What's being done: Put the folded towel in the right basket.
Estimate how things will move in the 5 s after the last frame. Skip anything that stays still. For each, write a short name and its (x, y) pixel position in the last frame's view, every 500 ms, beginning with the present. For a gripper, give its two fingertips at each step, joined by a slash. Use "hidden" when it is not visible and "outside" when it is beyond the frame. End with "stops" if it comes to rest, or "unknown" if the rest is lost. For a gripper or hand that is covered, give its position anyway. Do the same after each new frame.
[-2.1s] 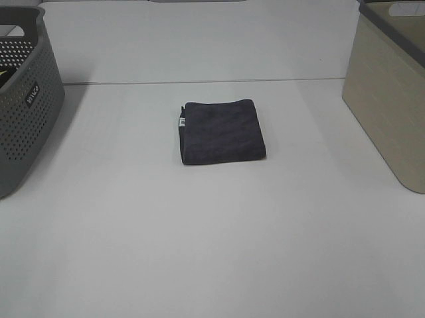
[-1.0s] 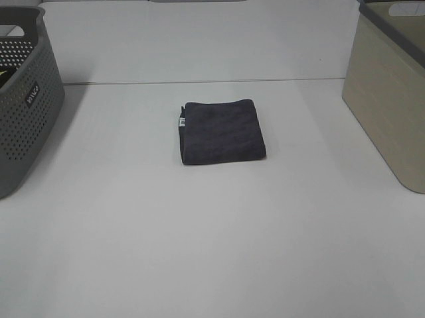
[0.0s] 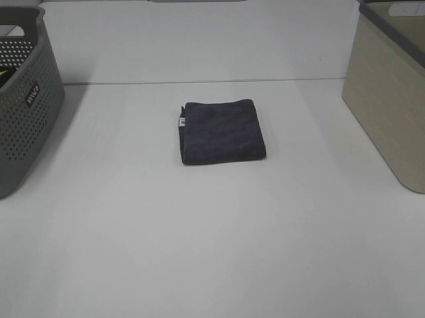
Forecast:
black robot gripper: outside outside outside outside outside outside outside (245, 91)/(274, 100) (243, 105)/(266, 111) (241, 122)/(256, 124) (239, 132)/(247, 131)

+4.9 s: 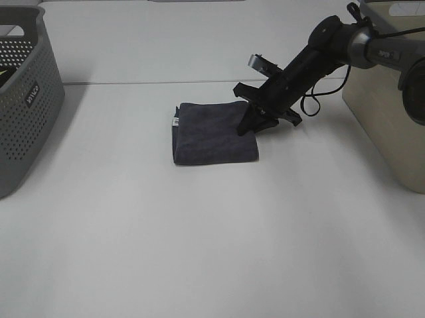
dark grey folded towel: (215, 133) (216, 129) (253, 70) (323, 27) (409, 3) hidden hidden hidden hidden hidden hidden
black robot gripper: (240, 134)/(248, 133) (238, 121)/(244, 120) (257, 41)/(262, 42) outside outside outside outside outside outside outside outside

